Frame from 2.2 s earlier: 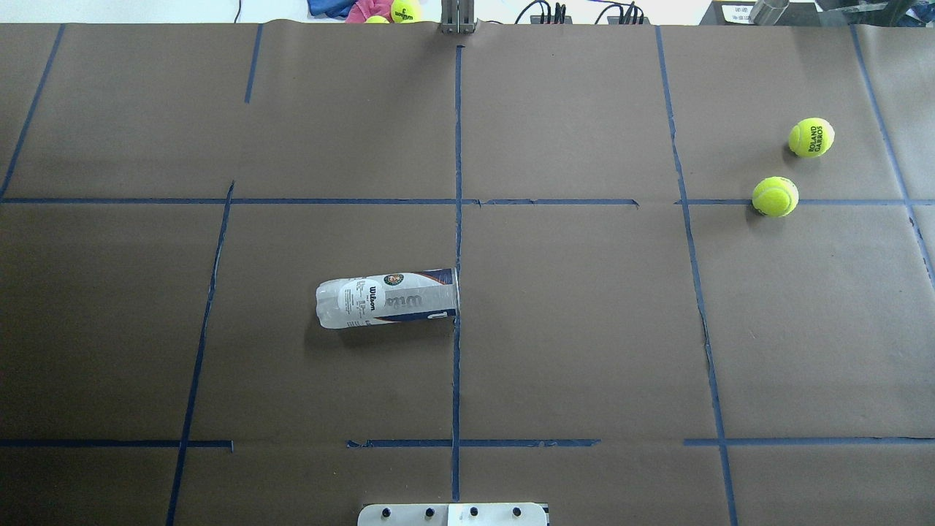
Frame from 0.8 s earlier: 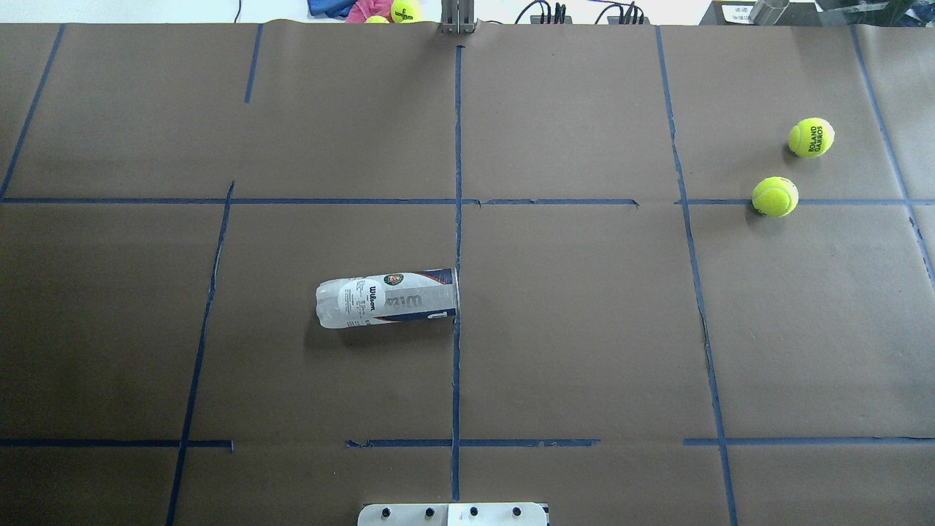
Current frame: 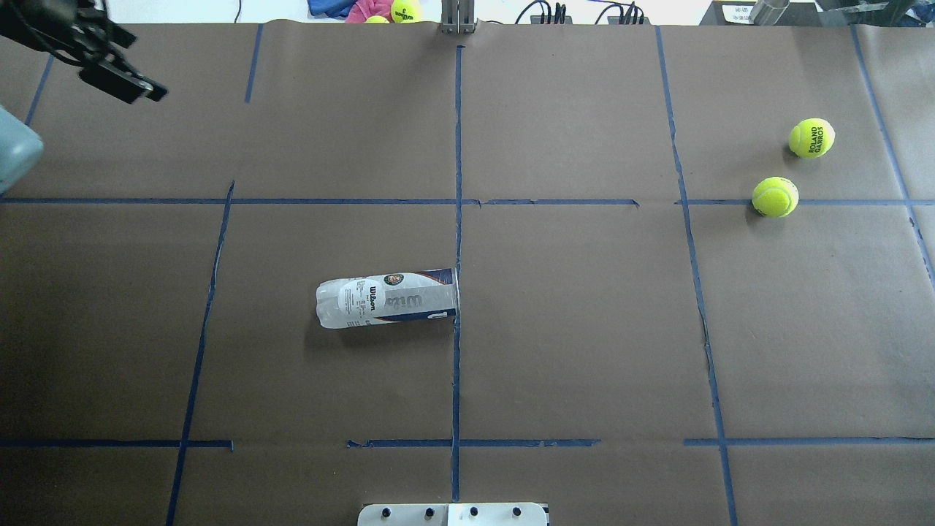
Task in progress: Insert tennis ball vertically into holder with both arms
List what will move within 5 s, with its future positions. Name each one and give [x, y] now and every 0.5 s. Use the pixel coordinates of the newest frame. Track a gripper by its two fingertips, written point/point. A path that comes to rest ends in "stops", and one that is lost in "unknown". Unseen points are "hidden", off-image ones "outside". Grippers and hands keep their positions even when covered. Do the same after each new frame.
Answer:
clear tennis ball can: [389, 298] [389, 298] [389, 298] [389, 298] [389, 298] [389, 297] [390, 294] [391, 291] [405, 241] [427, 165] [439, 147]
robot's left gripper: [178, 54]/[204, 106] [321, 127]/[342, 182] [408, 203]/[424, 262] [434, 250]/[446, 307] [429, 262]/[437, 318] [430, 268]/[437, 321] [430, 270]/[437, 321] [430, 271]/[436, 315] [441, 228]/[449, 272] [458, 137]/[474, 183] [474, 108]/[493, 153]

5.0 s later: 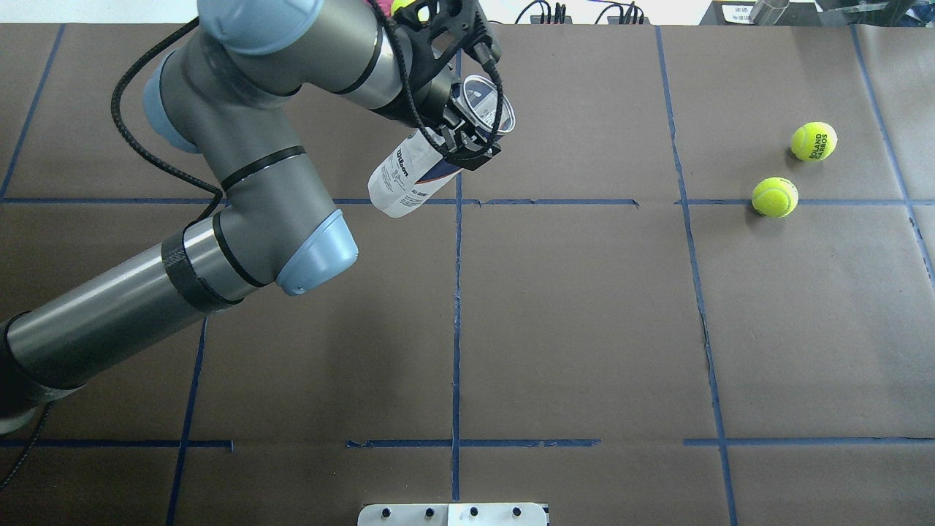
clear tennis ball can: [440, 146] [414, 174] [424, 187] [437, 211] [435, 217] [434, 222] stops
robot's left gripper: [472, 109]/[492, 154] [436, 134]/[453, 179] [437, 146]/[454, 190] [442, 180]/[460, 222] [431, 190]/[450, 230] stops
robot's right gripper: outside outside outside outside outside outside outside outside [878, 174]/[926, 161] [810, 192]/[855, 177] [764, 191]/[808, 176]

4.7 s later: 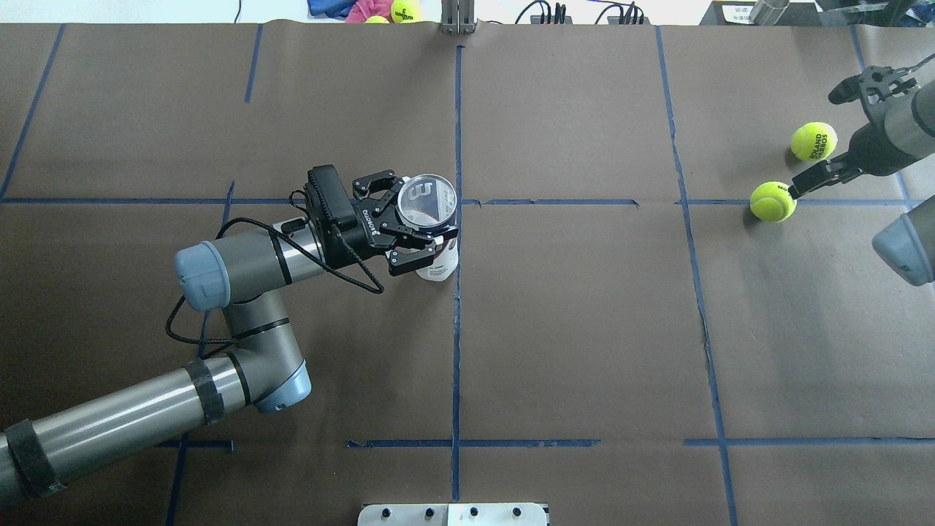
yellow tennis ball: [773, 202] [773, 202] [773, 202] [769, 190] [752, 169] [691, 144] [586, 150] [481, 157] hidden hidden hidden
robot's right gripper: [786, 193]/[831, 179] [758, 193]/[801, 178] [743, 207]/[785, 191] [739, 208]/[769, 197] [727, 170]/[760, 160] [653, 144]/[694, 141] [527, 147]/[576, 150] [431, 152]/[482, 156] [404, 167]/[454, 169] [400, 175]/[448, 176] [389, 172]/[458, 173]

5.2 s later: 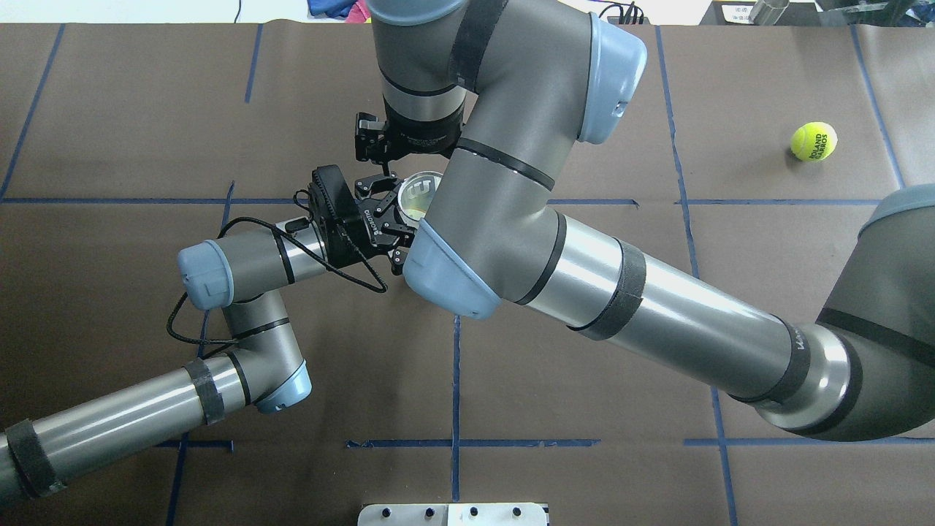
yellow tennis ball with logo: [814, 142] [814, 142] hidden [814, 142] [814, 142] [814, 142] [814, 142] [812, 136] [793, 113] [764, 82] [681, 88]
robot's right gripper: [388, 172]/[458, 173] [432, 137]/[500, 137] [607, 75]/[667, 62] [759, 73]/[805, 50] [801, 121]/[840, 97] [802, 152]/[839, 127] [793, 161]/[829, 135] [794, 161]/[821, 141] [781, 132]/[808, 116] [736, 95]/[767, 88] [650, 105]/[690, 104]

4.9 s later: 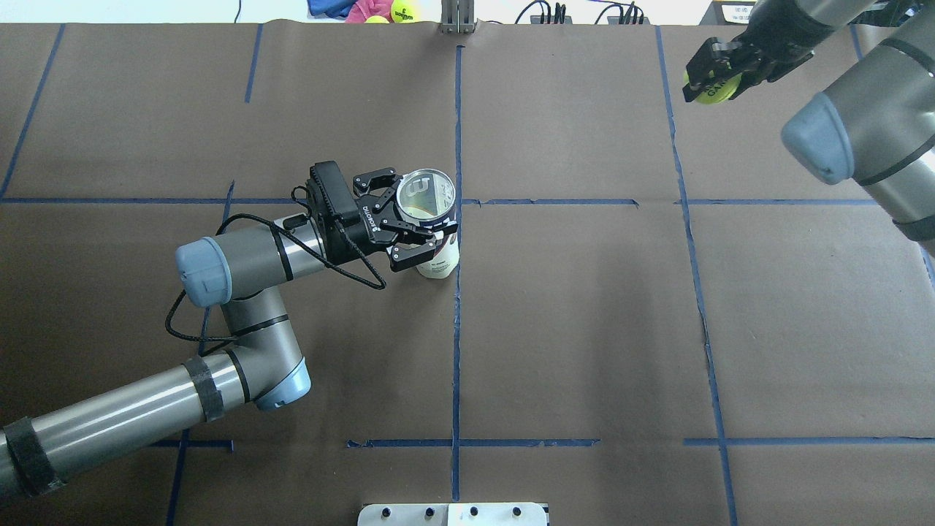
yellow tennis ball with logo: [713, 80] [595, 114] [493, 150] [445, 157] [427, 166] [429, 194] [431, 212] [431, 220] stops
robot's left gripper: [432, 183]/[455, 225] [433, 183]/[455, 225] [434, 184]/[456, 226] [435, 185]/[458, 226] [436, 185]/[459, 226] [435, 185]/[458, 227] [435, 185]/[458, 226] [435, 174]/[460, 221] [424, 137]/[452, 186] [393, 66]/[430, 113] [301, 3]/[342, 48]
robot's right gripper: [680, 99]/[717, 96] [552, 133]/[598, 135] [452, 166]/[501, 169] [406, 170]/[454, 173] [398, 182]/[446, 184] [392, 182]/[454, 184] [387, 181]/[458, 182] [433, 151]/[502, 149] [536, 112]/[600, 104] [688, 87]/[744, 70] [838, 93]/[889, 70]

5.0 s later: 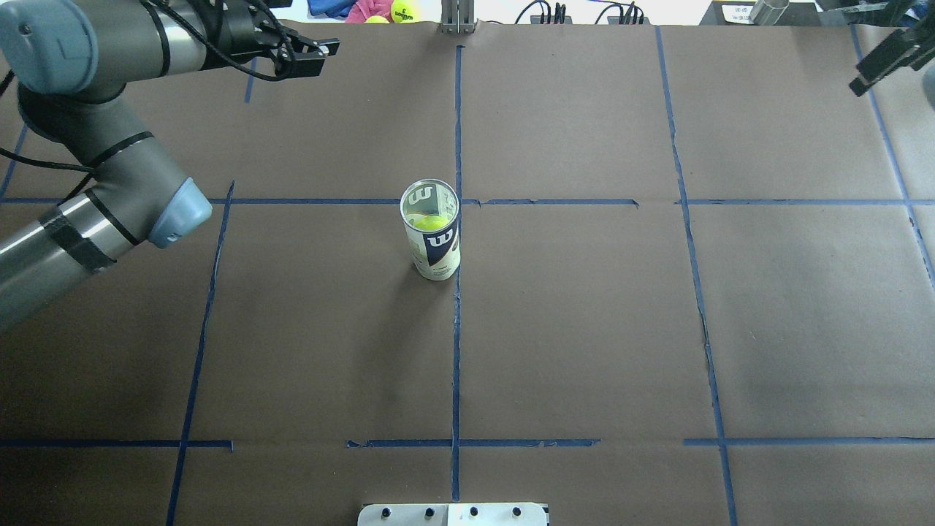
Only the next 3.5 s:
robot's left gripper: [295, 3]/[337, 48] [209, 17]/[252, 54] [105, 32]/[153, 56] outside/[35, 86] outside outside outside outside
robot's right gripper: [846, 94]/[897, 71] outside outside stops

